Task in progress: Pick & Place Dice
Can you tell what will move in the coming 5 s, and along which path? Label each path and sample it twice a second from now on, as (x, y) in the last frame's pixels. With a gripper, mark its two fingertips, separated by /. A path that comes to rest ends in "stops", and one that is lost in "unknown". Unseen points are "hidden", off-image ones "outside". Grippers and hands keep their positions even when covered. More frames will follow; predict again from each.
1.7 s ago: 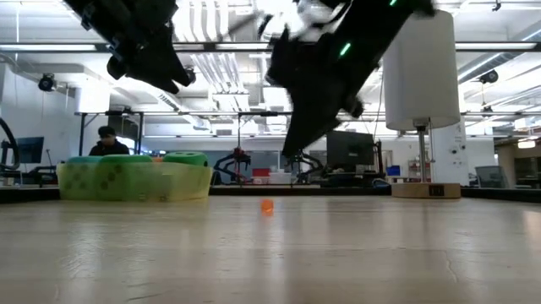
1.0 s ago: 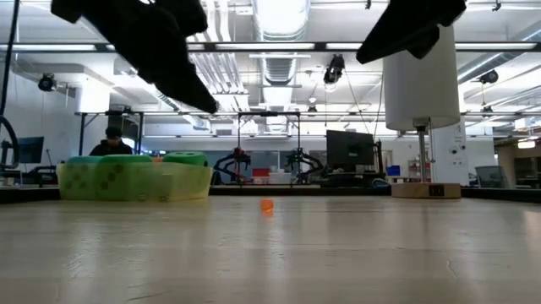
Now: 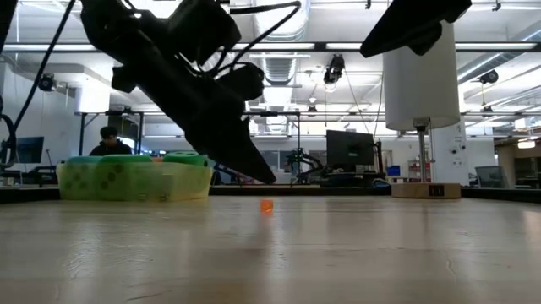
small orange die: (267, 205) (267, 205) (267, 205) hidden hidden hidden (161, 146) (153, 159) stops
robot's left gripper: (268, 177)/(272, 178) (266, 205)/(272, 210) (266, 209)/(270, 211) (265, 210)/(267, 210) (242, 148)/(244, 148) (181, 126)/(184, 126) (161, 150)/(164, 150) (151, 161)/(161, 163) (148, 160)/(165, 164) (154, 154)/(168, 157) (149, 154)/(160, 159)
robot's right gripper: (365, 50)/(365, 52) (365, 51)/(365, 53) (365, 50)/(365, 52) (365, 50)/(365, 53) (365, 51)/(364, 53) (363, 47)/(362, 49) (362, 47)/(362, 49) (360, 44)/(360, 46) stops

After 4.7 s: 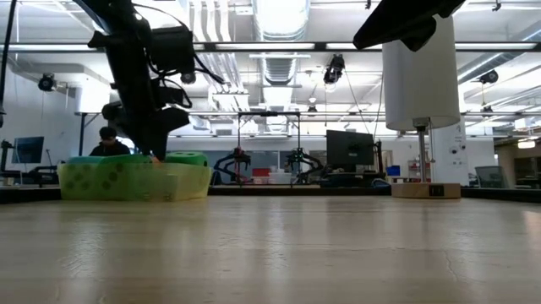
robot's left gripper: (150, 154)/(164, 159) (151, 151)/(162, 156) (148, 149)/(158, 154) (145, 154)/(156, 160) (150, 147)/(159, 152) (148, 156)/(155, 162) (156, 147)/(165, 153) (177, 125)/(180, 126) (171, 59)/(171, 59) outside outside
robot's right gripper: (359, 41)/(358, 43) (359, 40)/(358, 43) (358, 40)/(358, 43) (358, 40)/(358, 42) (358, 40)/(358, 42) (358, 40)/(358, 42) (358, 39)/(357, 41) (366, 9)/(365, 11) outside outside outside

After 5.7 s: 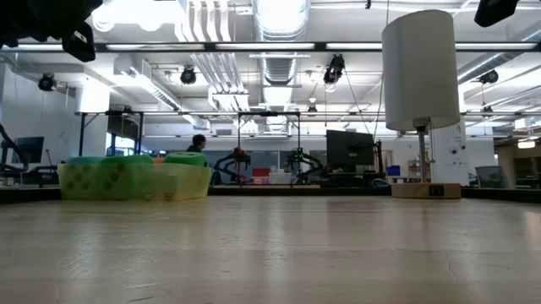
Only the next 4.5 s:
robot's left gripper: outside (104, 24)/(104, 24) (106, 48)/(106, 48) stops
robot's right gripper: outside outside outside/(505, 2) (510, 33)/(504, 36) stops

